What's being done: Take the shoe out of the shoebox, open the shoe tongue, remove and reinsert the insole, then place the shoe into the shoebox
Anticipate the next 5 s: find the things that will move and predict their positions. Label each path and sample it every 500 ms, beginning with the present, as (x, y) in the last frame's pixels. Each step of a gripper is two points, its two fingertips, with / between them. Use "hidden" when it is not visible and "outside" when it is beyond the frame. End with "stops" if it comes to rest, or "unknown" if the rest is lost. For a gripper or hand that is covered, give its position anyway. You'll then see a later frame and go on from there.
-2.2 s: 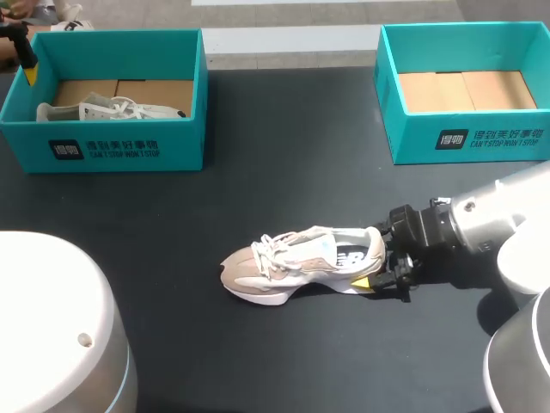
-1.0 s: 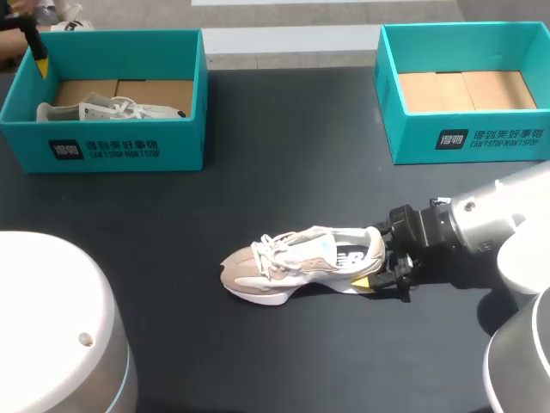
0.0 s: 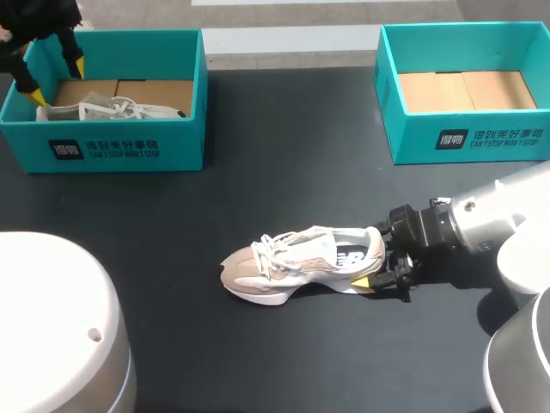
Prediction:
robot's left gripper: (76, 83)/(43, 108) (107, 78)/(101, 104) (96, 79)/(115, 97) (118, 92)/(158, 97) (116, 98)/(163, 93) (196, 126)/(246, 121) (251, 169)/(302, 166) (252, 181)/(303, 177) (274, 229)/(324, 228) (294, 243)/(342, 245) (293, 248)/(338, 251)

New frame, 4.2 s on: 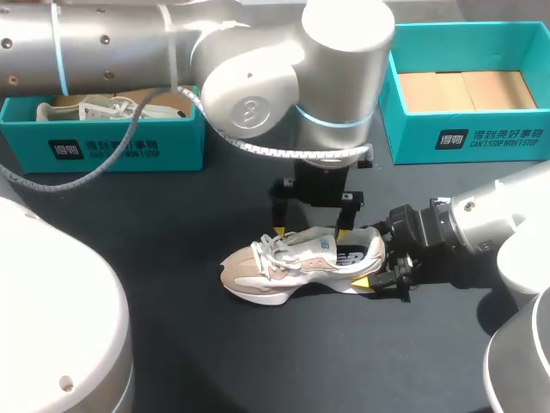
robot's left gripper: (284, 236)/(333, 237) (294, 244)/(341, 246) (290, 251)/(335, 255) (270, 250)/(314, 257) (278, 250)/(301, 252) (262, 249)/(265, 249) (234, 262)/(237, 262) (217, 269)/(238, 271) (213, 249)/(262, 248) (249, 225)/(302, 239) (284, 200)/(327, 234)

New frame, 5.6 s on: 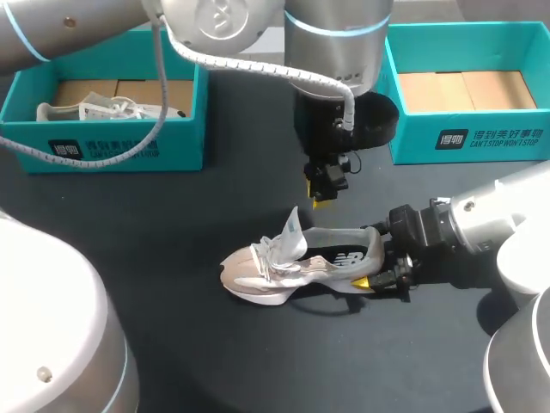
robot's left gripper: (317, 200)/(321, 210) (318, 213)/(319, 214) (325, 234)/(325, 235) (331, 243)/(331, 244) (337, 246)/(337, 246) (331, 265)/(331, 265) (328, 272)/(327, 278) (332, 264)/(331, 279) (330, 268)/(330, 276) (329, 268)/(329, 269) (319, 254)/(319, 255)

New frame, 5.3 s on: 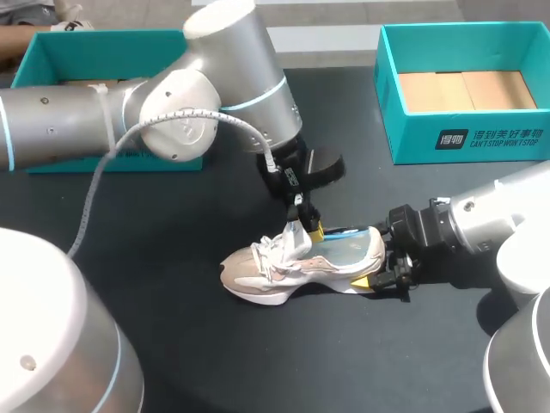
blue and black insole: (310, 249) (321, 243) (331, 244) (331, 244) (331, 244) (332, 244) (335, 241) (341, 235) (351, 215) (365, 188) (371, 147)
robot's left gripper: (318, 243)/(318, 244) (333, 234)/(333, 234) (345, 234)/(344, 241) (347, 238)/(348, 254) (346, 234)/(349, 255) (348, 232)/(354, 252) (352, 242)/(353, 245) (359, 228)/(360, 231) (370, 215)/(370, 218) (385, 183)/(386, 185) (392, 134)/(392, 136)

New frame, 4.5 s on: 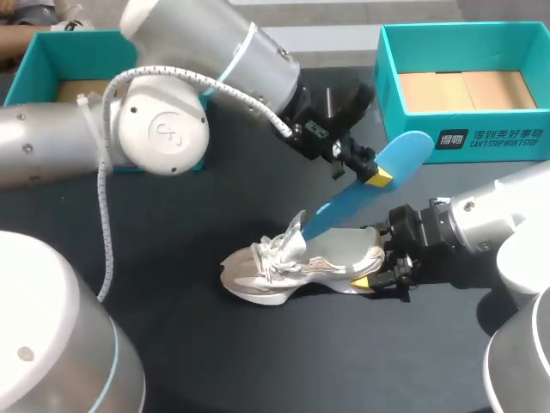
blue and black insole: (365, 188) (371, 147) (356, 138) (358, 135) (365, 131) (354, 155) (347, 163) stops
robot's left gripper: (385, 183)/(386, 185) (392, 134)/(392, 136) (373, 123)/(373, 124) (374, 122)/(373, 123) (382, 103)/(382, 103) (362, 112)/(362, 112) (351, 117)/(351, 116) stops

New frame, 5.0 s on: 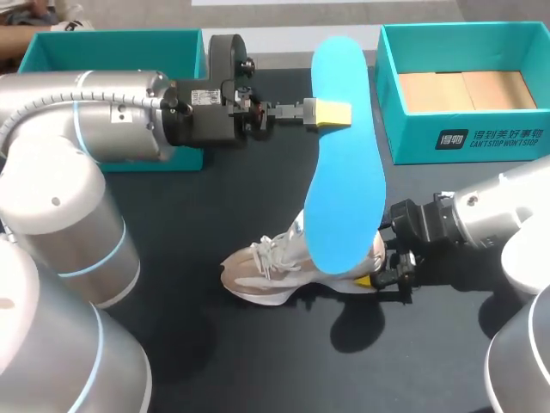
beige and white sneaker: (302, 265) (302, 265) (302, 265) (302, 265) (302, 265) (302, 265) (302, 265) (302, 265) (302, 265) (301, 259) (307, 250)
robot's right gripper: (355, 285)/(351, 245) (361, 279)/(357, 239) (362, 268)/(360, 227) (367, 256)/(362, 214) (360, 256)/(358, 215) (356, 254)/(354, 214) (351, 250)/(352, 210) (341, 257)/(339, 219) (327, 254)/(327, 237) (327, 252)/(327, 251) (336, 249)/(337, 248)

